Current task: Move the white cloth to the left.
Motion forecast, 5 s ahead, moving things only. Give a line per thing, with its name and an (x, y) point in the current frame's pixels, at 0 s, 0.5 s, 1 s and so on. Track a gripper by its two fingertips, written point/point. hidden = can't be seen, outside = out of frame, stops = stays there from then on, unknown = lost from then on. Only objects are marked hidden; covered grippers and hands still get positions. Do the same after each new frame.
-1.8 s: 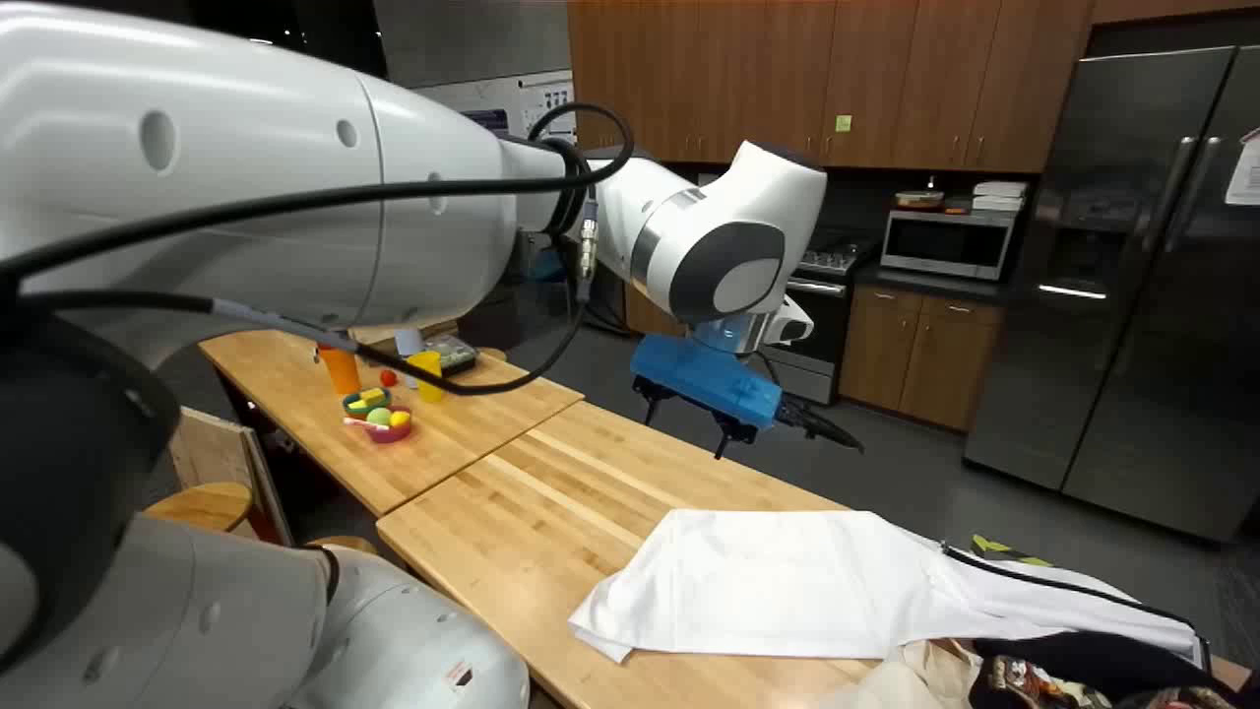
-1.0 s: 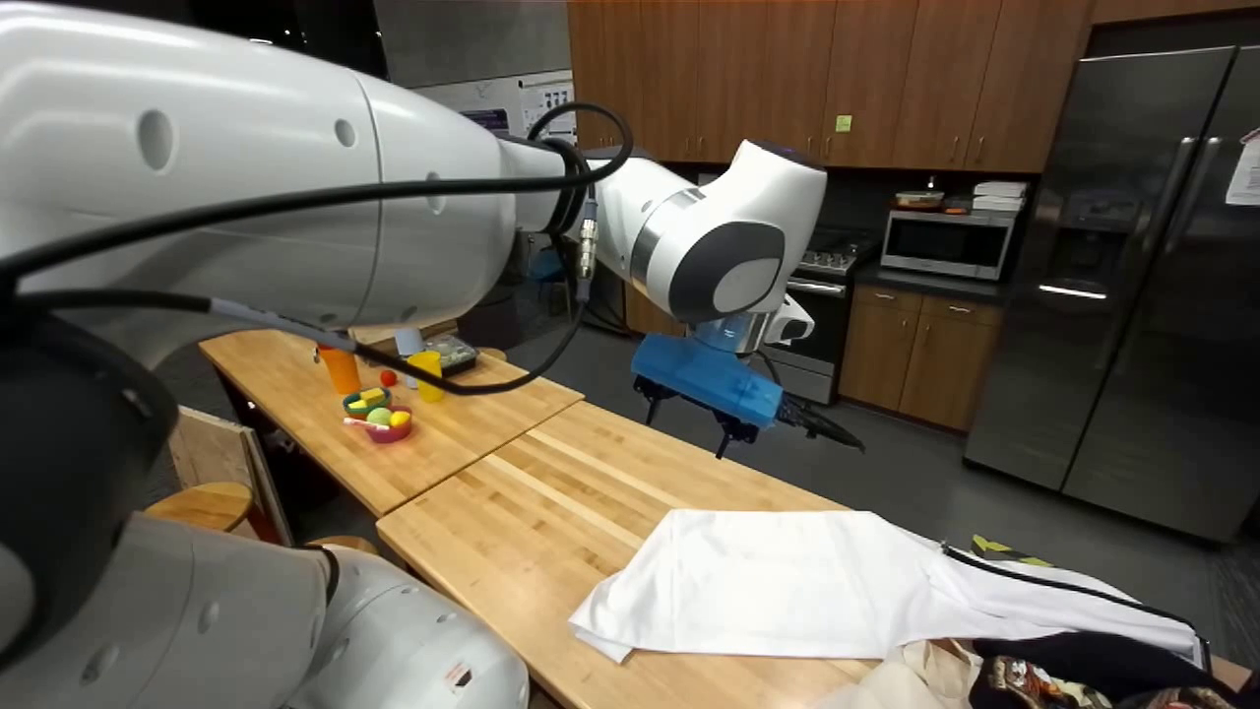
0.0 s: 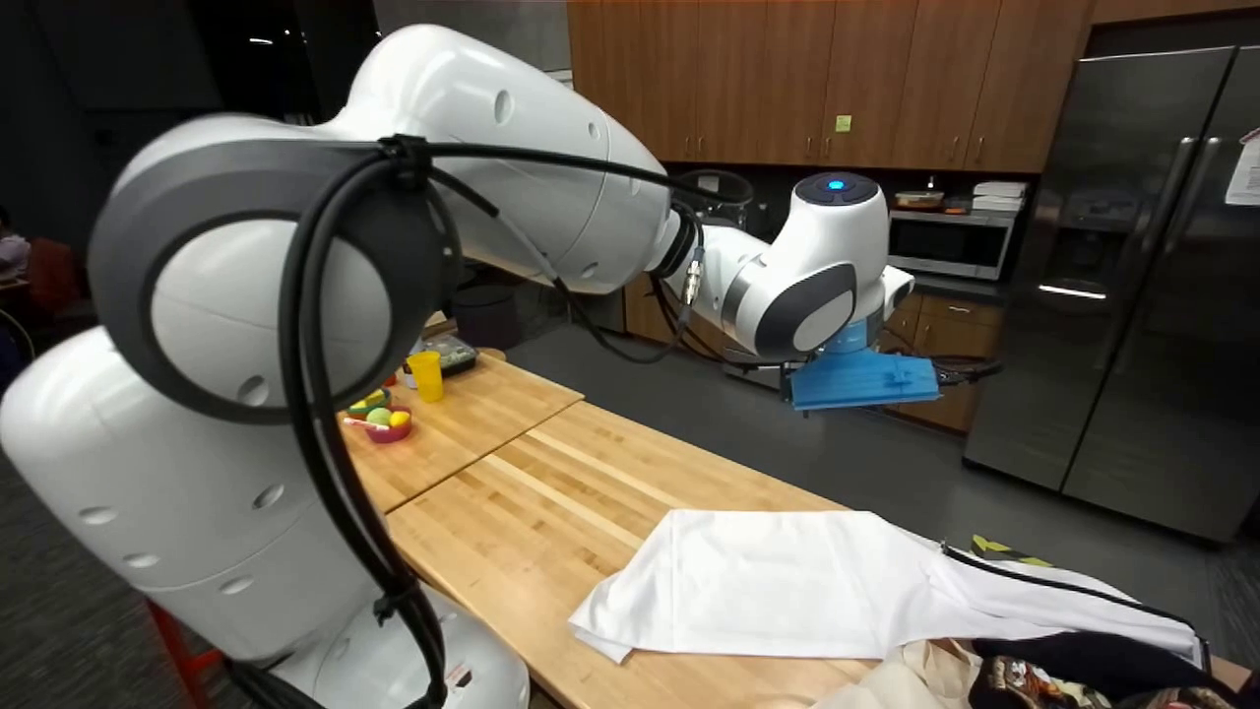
gripper: (880, 412)/(812, 417) (859, 416)/(797, 432) (874, 402)/(824, 429) (909, 434)/(853, 437) (927, 434)/(869, 435) (946, 458)/(888, 463) (1016, 498)/(954, 503) (1011, 508)/(949, 505) (1013, 554)/(950, 544) (1050, 586)/(1000, 577) (1023, 560)/(1015, 559)

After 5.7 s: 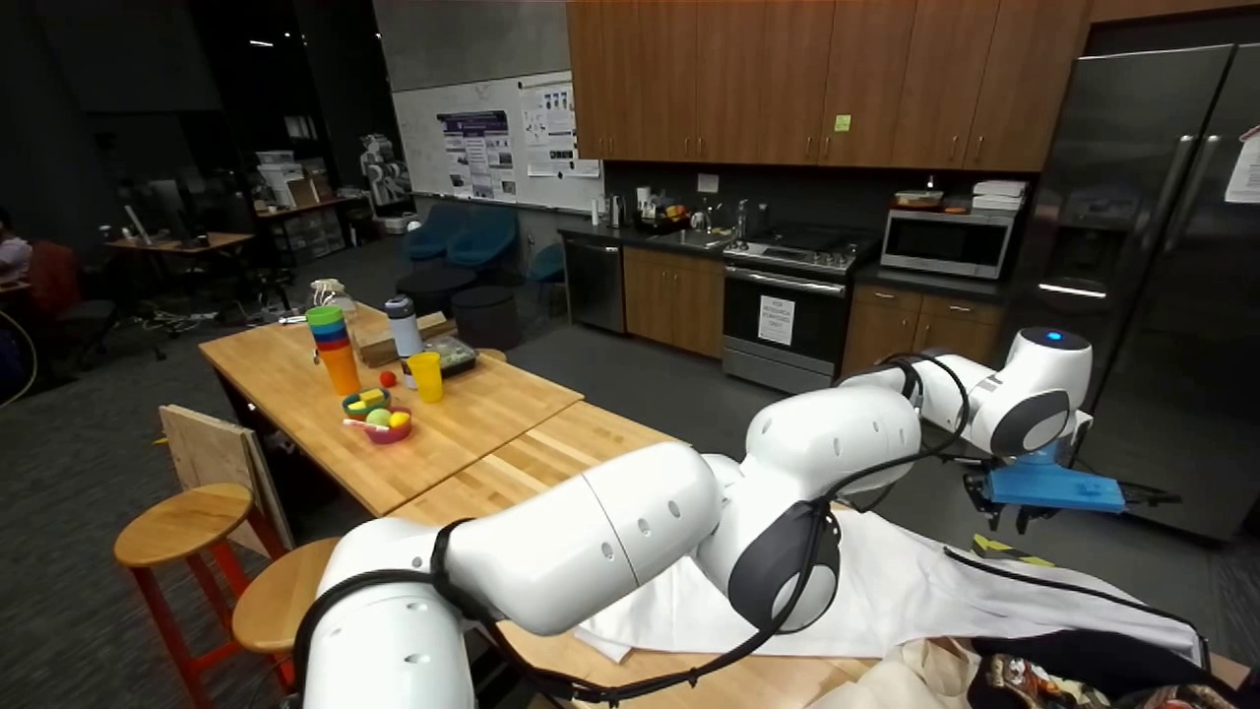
white cloth with black trim: (860, 587) (860, 587) (860, 587) (860, 587) (860, 587) (860, 584) (861, 570) (861, 542) (857, 517) (852, 497) (846, 482)
gripper: (1023, 533)/(998, 530) (1039, 508)/(991, 518) (1031, 547)/(983, 563) (1046, 582)/(1000, 600) (1043, 601)/(1019, 610) (1026, 575)/(1024, 576) (1005, 495)/(1003, 495) (1018, 389)/(1016, 389) (1025, 330)/(1022, 330) (1002, 299)/(1000, 299) (970, 280)/(968, 281)

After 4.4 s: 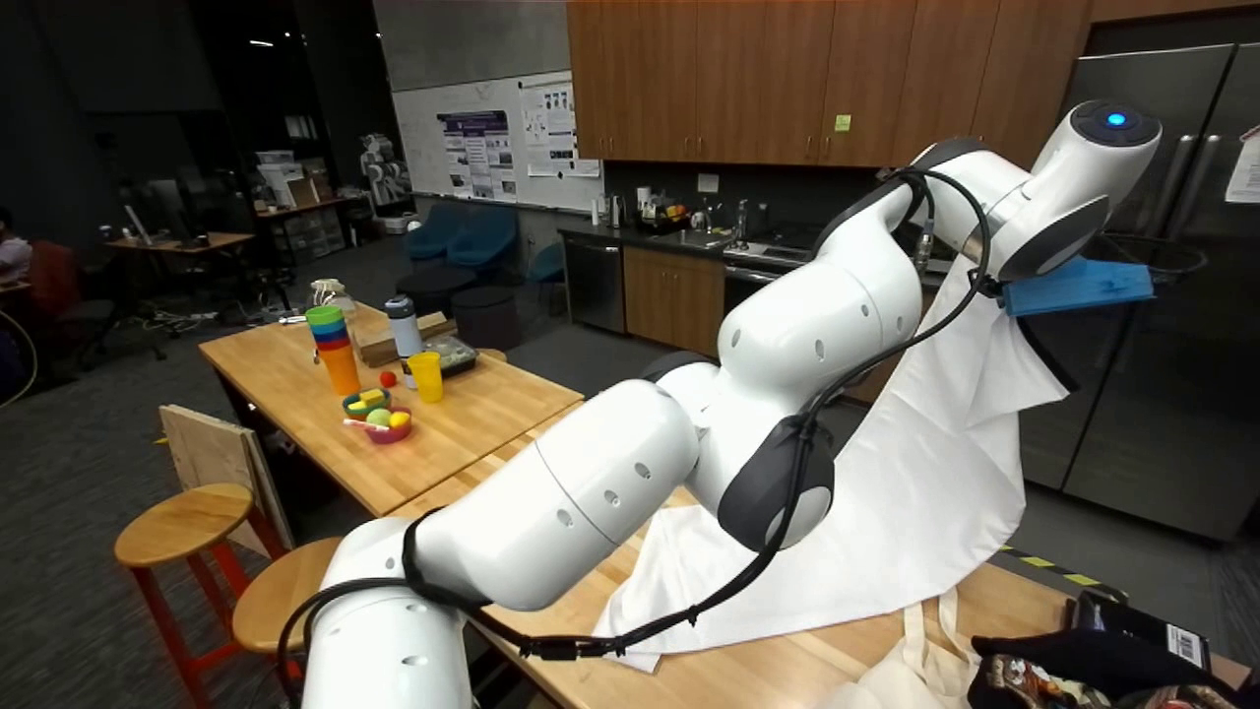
white cloth with black trim: (853, 500) (848, 484) (839, 474) (831, 469) (838, 476) (837, 477) (841, 478) (872, 487) (900, 519) (891, 509) (876, 501)
gripper: (1007, 304)/(1005, 305) (977, 281)/(975, 282) (941, 277)/(940, 278) (924, 262)/(922, 263) (964, 265)/(962, 266) (960, 267)/(959, 268) (961, 269)/(959, 270) (1040, 314)/(1037, 315) (1064, 407)/(1061, 407) (1022, 382)/(1020, 383) (984, 356)/(983, 357)

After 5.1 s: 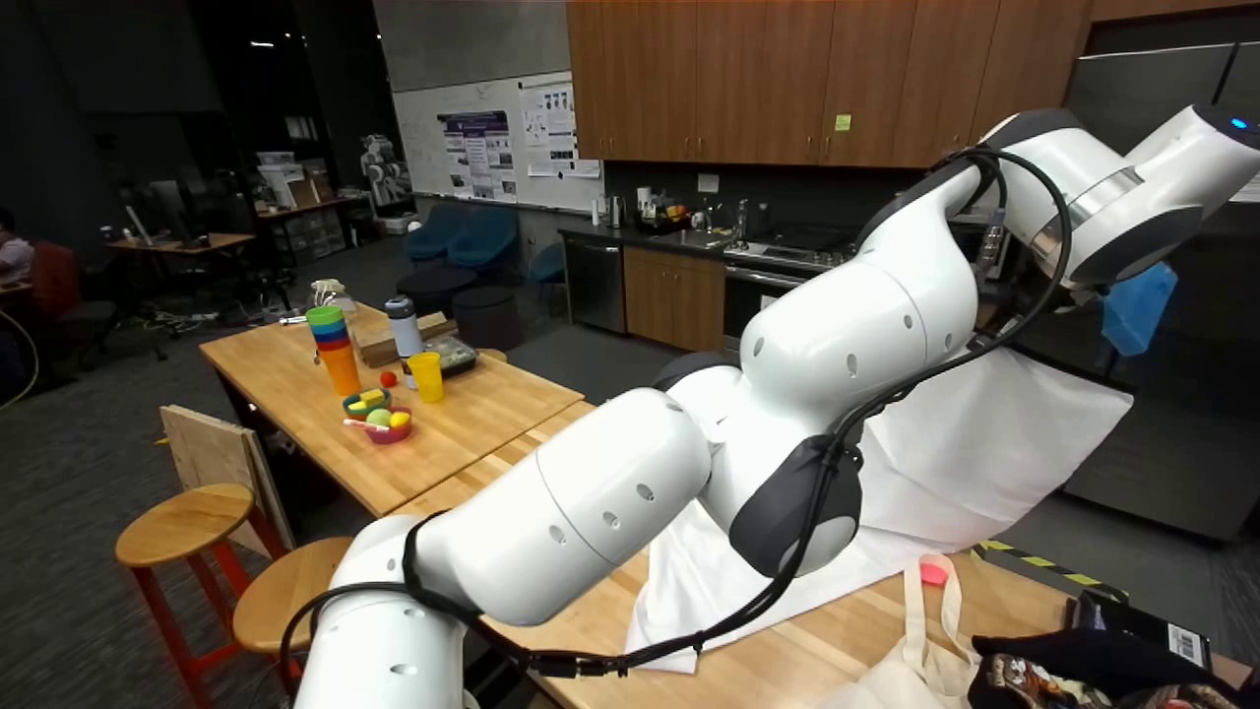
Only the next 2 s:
white cloth with black trim: (872, 498) (859, 496) (846, 497) (812, 517) (776, 571)
gripper: (975, 350)/(974, 351) (943, 344)/(943, 345) (915, 361)/(916, 363) (861, 318)/(863, 323) (864, 315)/(871, 330)

